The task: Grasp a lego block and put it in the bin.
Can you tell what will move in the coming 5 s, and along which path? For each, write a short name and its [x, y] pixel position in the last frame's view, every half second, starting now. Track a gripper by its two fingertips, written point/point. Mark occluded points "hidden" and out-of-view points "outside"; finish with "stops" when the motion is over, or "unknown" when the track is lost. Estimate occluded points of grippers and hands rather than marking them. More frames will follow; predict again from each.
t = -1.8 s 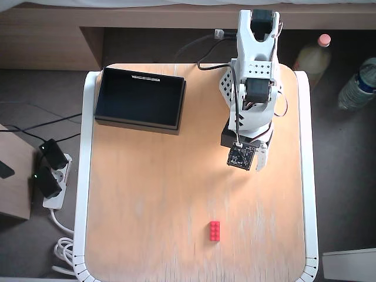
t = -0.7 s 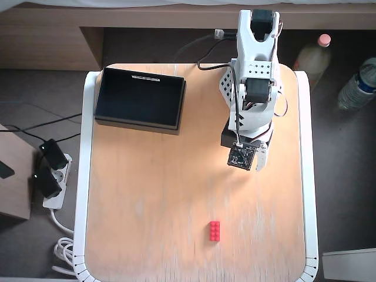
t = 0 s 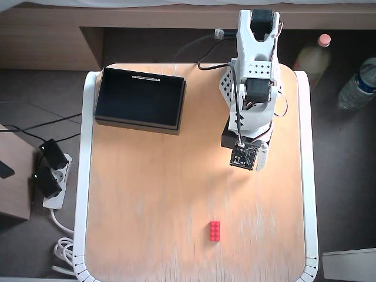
white robot gripper: [238, 166]/[257, 171] [238, 167]/[258, 171] [239, 166]/[258, 169] [234, 174]/[252, 176] [225, 189]/[244, 192] [217, 204]/[237, 209] [209, 220]/[230, 226] [209, 226]/[230, 230] [207, 230]/[227, 236] [207, 230]/[226, 237] [209, 229]/[222, 233]

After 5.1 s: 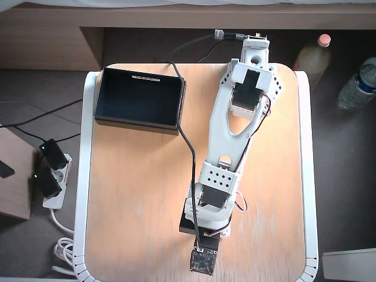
red lego block: hidden hidden hidden hidden hidden hidden [184, 173] [161, 145] [139, 100] [140, 96] [138, 99]
white robot gripper: [210, 229]/[222, 233] [215, 221]/[227, 224] [214, 221]/[226, 223] [212, 221]/[224, 223] [210, 222]/[222, 224] [205, 214]/[216, 217] [187, 181]/[197, 187] [159, 139]/[166, 149] [139, 94]/[143, 106] [141, 90]/[144, 102] [133, 87]/[136, 102]

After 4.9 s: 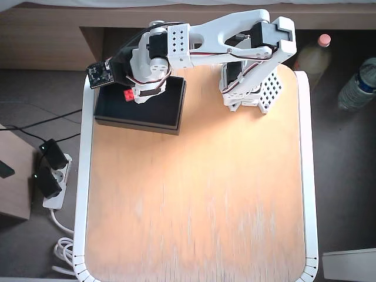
red lego block: [133, 94] [154, 119] stops
white robot gripper: [135, 88]/[137, 100] [126, 87]/[130, 106] [141, 135]/[147, 147] [163, 177]/[170, 183] [212, 194]/[219, 195] [229, 190]/[236, 190] [233, 183]/[239, 183] [236, 165]/[242, 166] stops

